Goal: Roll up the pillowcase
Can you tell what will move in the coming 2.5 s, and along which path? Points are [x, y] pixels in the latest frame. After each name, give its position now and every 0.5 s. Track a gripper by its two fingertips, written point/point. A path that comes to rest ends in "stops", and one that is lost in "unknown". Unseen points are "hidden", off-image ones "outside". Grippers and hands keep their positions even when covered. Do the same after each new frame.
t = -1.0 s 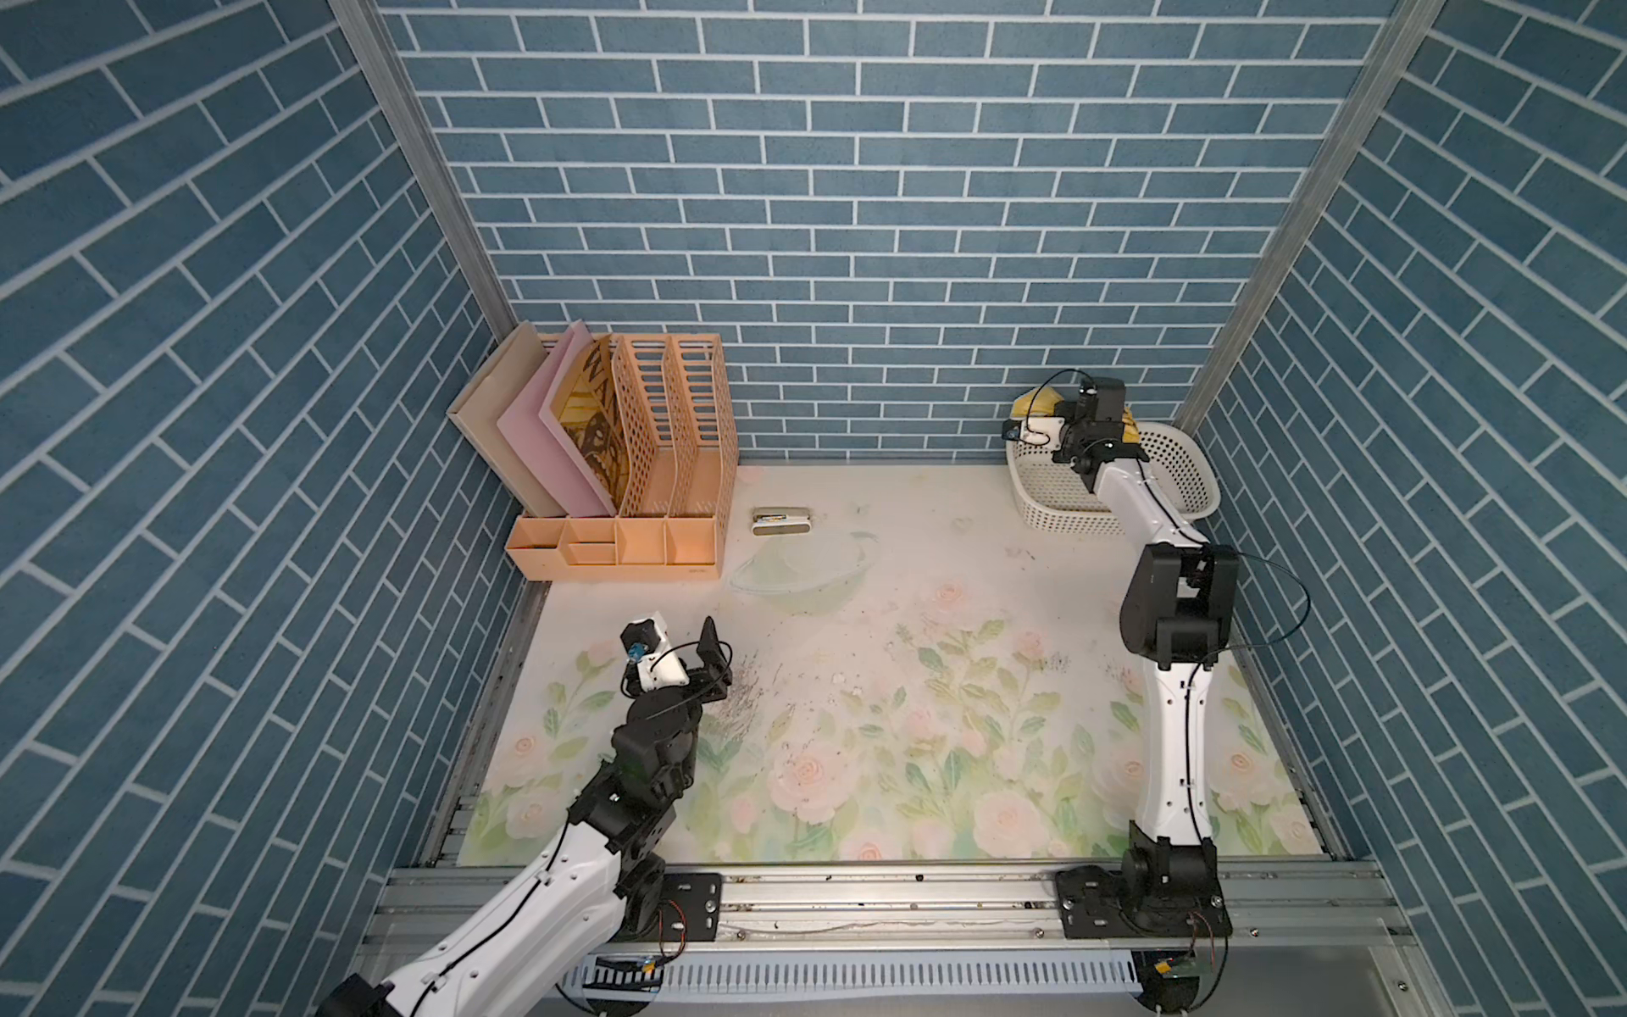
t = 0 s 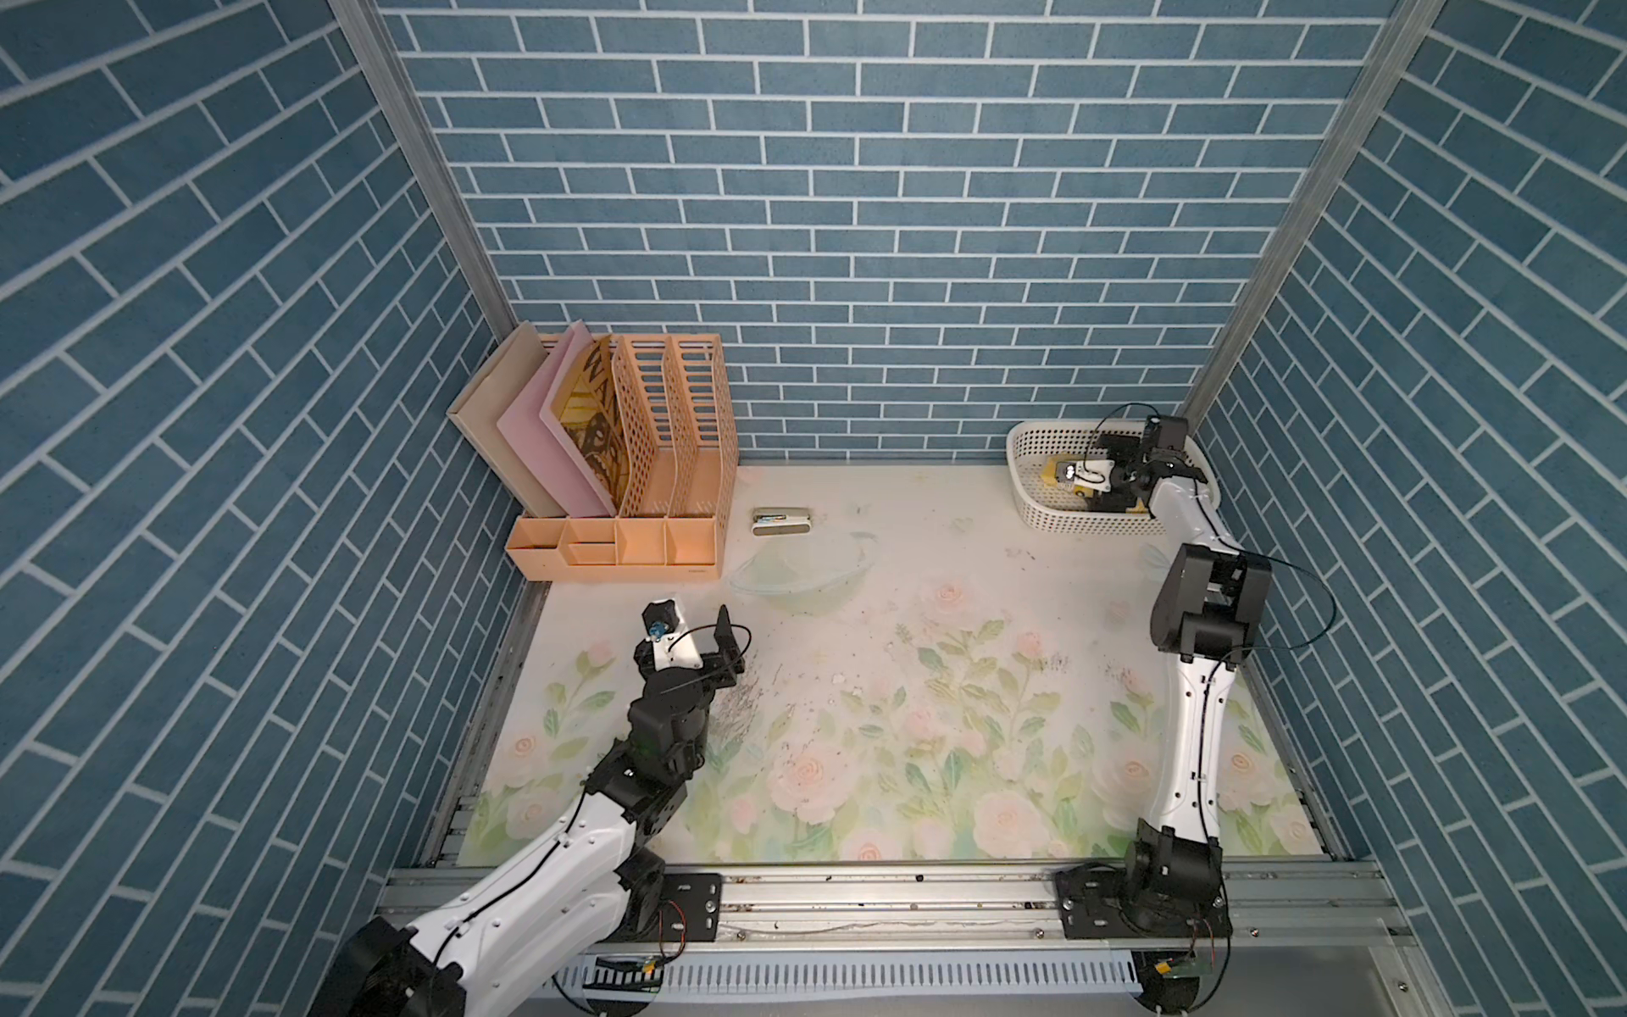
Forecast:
robot's left gripper: [671, 616]/[724, 609] [635, 607]/[697, 591] [623, 612]/[681, 601] [627, 593]/[692, 590] stops
robot's right gripper: [1088, 496]/[1095, 445] [1103, 500]/[1130, 448] [1080, 635]/[1142, 635] [1059, 610]/[1125, 607] [1067, 597]/[1133, 596] [1067, 597]/[1133, 596]

